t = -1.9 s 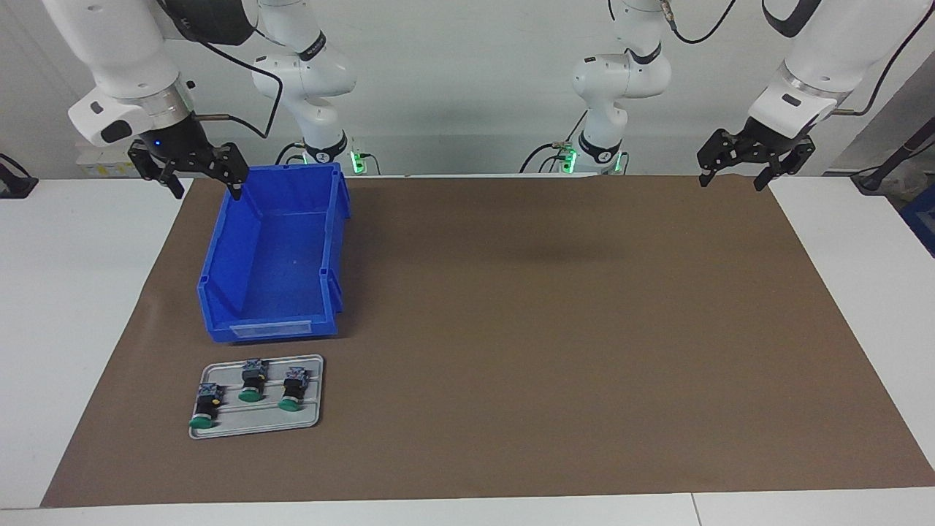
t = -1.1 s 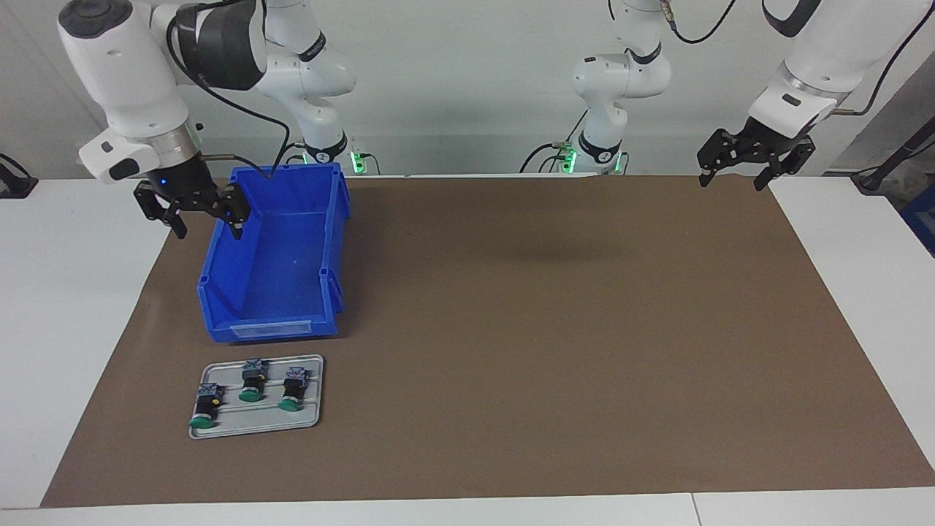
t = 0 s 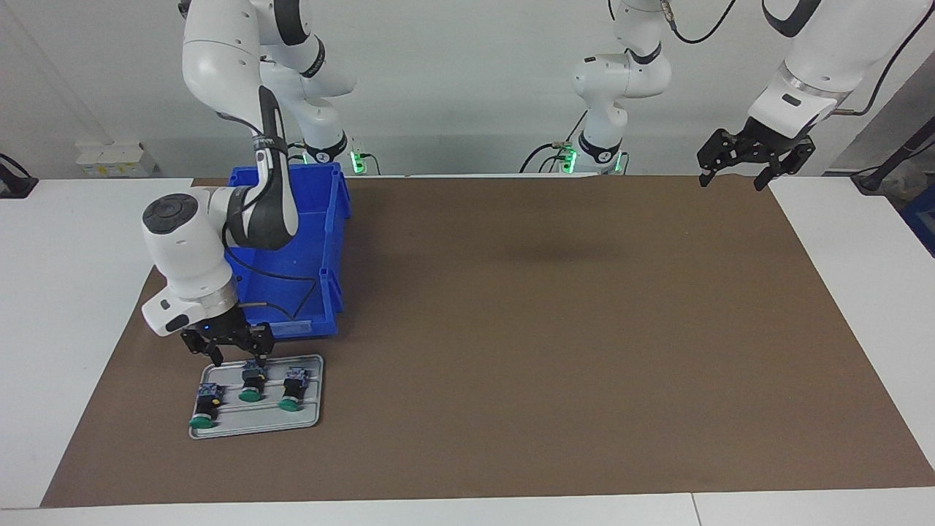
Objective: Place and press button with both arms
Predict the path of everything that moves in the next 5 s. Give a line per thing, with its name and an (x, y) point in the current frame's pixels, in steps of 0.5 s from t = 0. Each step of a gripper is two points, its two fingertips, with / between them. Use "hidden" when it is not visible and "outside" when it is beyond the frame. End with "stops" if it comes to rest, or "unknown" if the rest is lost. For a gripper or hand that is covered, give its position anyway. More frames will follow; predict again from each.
green push button: (253, 380) (253, 380) (253, 380) (252, 381) (239, 385) (233, 381) (282, 350) (391, 316) (442, 293) (473, 294) (484, 296)
robot's right gripper: (220, 363)/(260, 363) (226, 376)/(265, 375) (235, 375)/(267, 373) (242, 375)/(262, 374) (233, 380)/(254, 378) (237, 354)/(259, 354) (304, 329)/(323, 334) (387, 305)/(404, 313) (449, 278)/(462, 289) (483, 287)/(491, 301) (491, 287)/(496, 302)

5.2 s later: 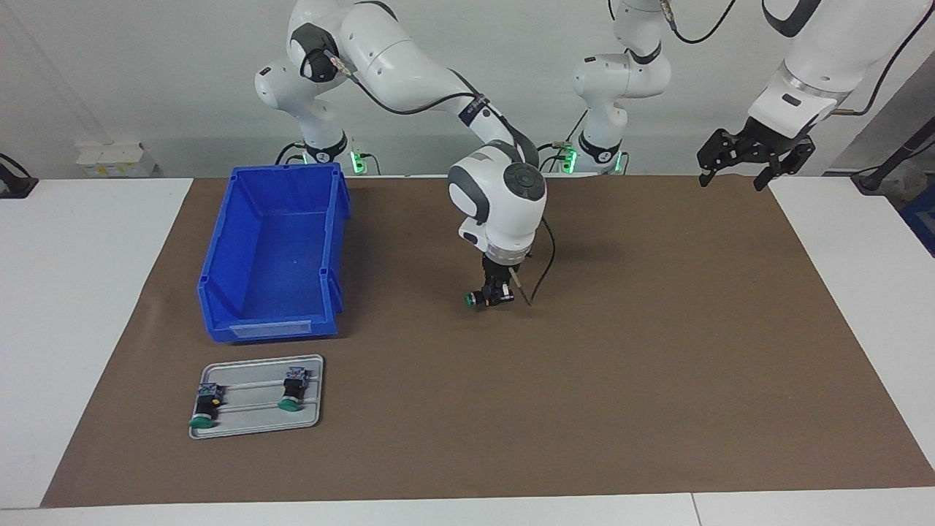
robot's left gripper: (707, 182)/(758, 185) (707, 182)/(758, 185) (707, 182)/(758, 185) (673, 185)/(724, 201) (610, 205)/(651, 232) (537, 238)/(564, 270) (497, 258)/(518, 289) (471, 271)/(487, 301) (463, 283)/(478, 312) (463, 288)/(477, 315) (464, 298)/(469, 309)
robot's right gripper: (489, 289)/(493, 304) (482, 291)/(487, 308) (471, 282)/(478, 315) (406, 247)/(418, 285) (291, 212)/(320, 242) (226, 199)/(267, 210) (207, 231)/(252, 229) (181, 240)/(232, 233) (191, 224)/(242, 217) (192, 218)/(244, 211) (175, 202)/(231, 195)

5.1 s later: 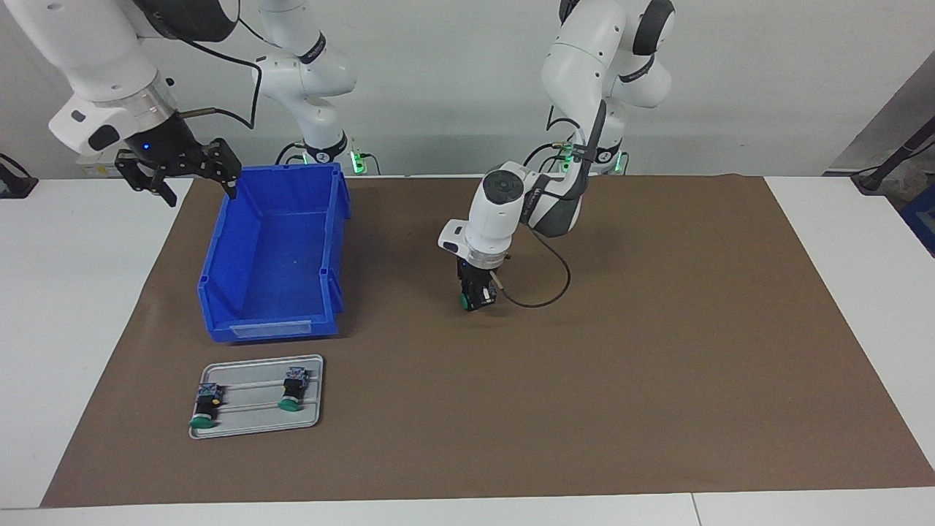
green push button: (476, 300) (485, 300) (564, 291) (596, 290) (624, 289) (586, 289) (562, 286) (542, 281) (529, 278) (525, 275) (522, 273)
robot's left gripper: (463, 299)/(469, 309) (475, 303)/(482, 313) (546, 290)/(555, 301) (599, 287)/(608, 300) (610, 290)/(619, 301) (573, 289)/(582, 301) (537, 283)/(546, 293) (521, 279)/(530, 289) (520, 276)/(529, 287) (518, 270)/(535, 290) (514, 267)/(531, 288)
robot's right gripper: (175, 197)/(231, 190) (196, 184)/(252, 182) (198, 199)/(253, 197) stops

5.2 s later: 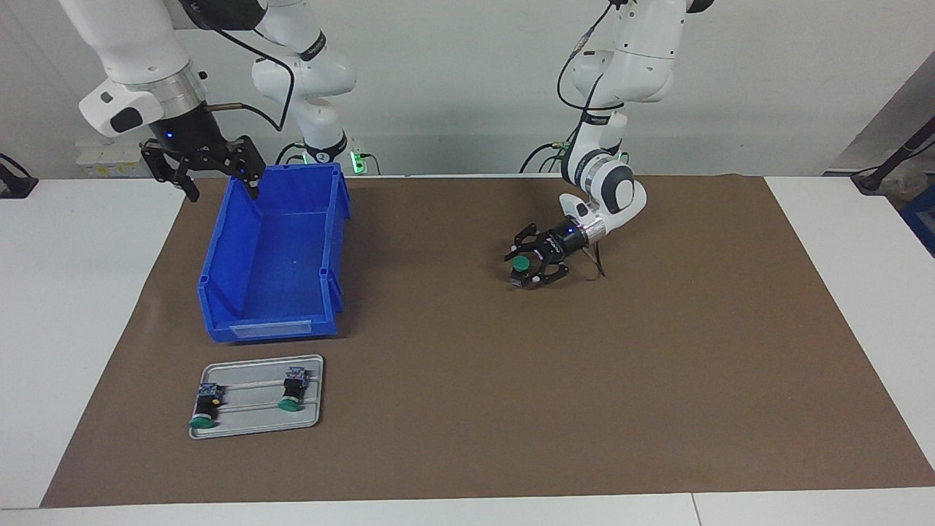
robot's left gripper: (506, 262)/(523, 285) (507, 259)/(525, 285) (517, 253)/(534, 281) (533, 247)/(550, 275) (547, 237)/(564, 267) (573, 234)/(596, 260) (584, 230)/(604, 240) (559, 243)/(559, 243) (533, 256)/(533, 257) (525, 266)/(525, 266) (524, 267)/(524, 267)
robot's right gripper: (197, 198)/(252, 196) (197, 198)/(252, 196) (197, 198)/(252, 196) (197, 198)/(252, 196) (197, 198)/(252, 196) (190, 197)/(245, 196) (190, 196)/(245, 195) (197, 195)/(250, 196) (277, 199)/(327, 201) (306, 205)/(355, 207) (326, 213)/(372, 216)

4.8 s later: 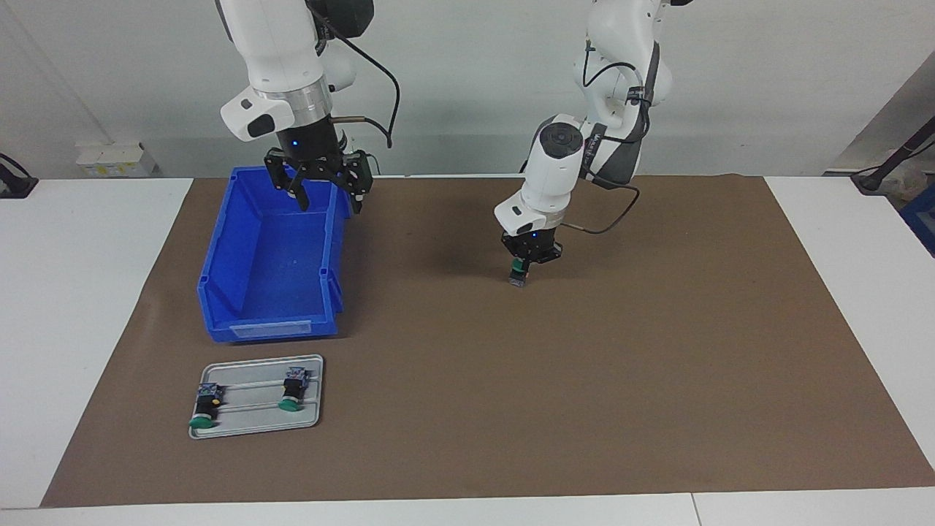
robot's left gripper: (524, 268)/(524, 268) (526, 261)/(526, 261) (561, 249)/(583, 254) (652, 224)/(698, 229) (700, 193)/(753, 199) (706, 196)/(760, 202) (702, 198)/(754, 202) stops
robot's right gripper: (307, 208)/(355, 210) (373, 228)/(418, 232) (430, 259)/(471, 265) (475, 272)/(513, 280) (491, 291)/(526, 301) (498, 289)/(533, 298) (502, 285)/(537, 292) (498, 282)/(530, 290) (500, 279)/(531, 287) stops

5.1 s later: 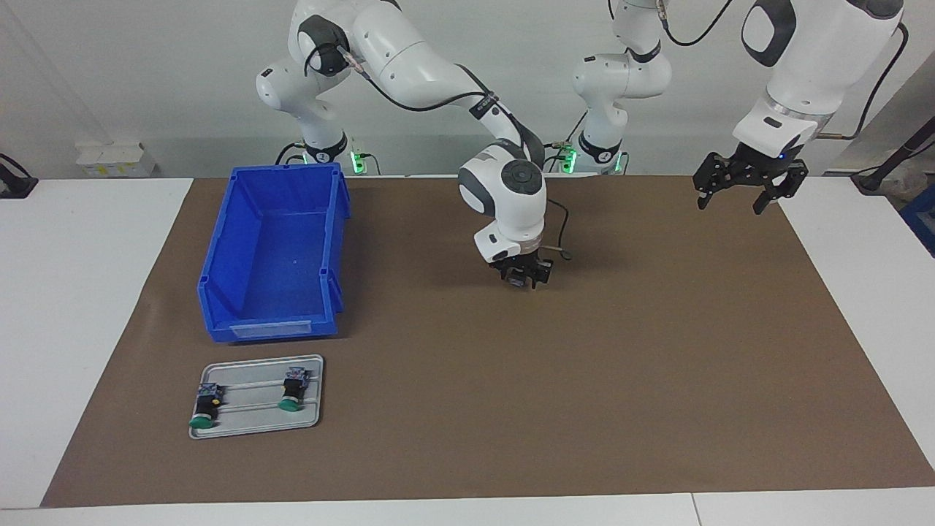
green push button: (520, 272) (520, 272) (520, 272) (520, 272) (520, 272) (518, 274) (484, 282) (392, 282) (289, 276) (287, 283) (286, 291)
robot's right gripper: (505, 277)/(533, 286) (504, 276)/(530, 284) (507, 273)/(531, 280) (508, 272)/(530, 279) (510, 272)/(527, 278) (510, 273)/(527, 278) (487, 289)/(505, 295) (381, 280)/(401, 287) (277, 276)/(298, 283) (258, 287)/(277, 293) (280, 293)/(298, 298)

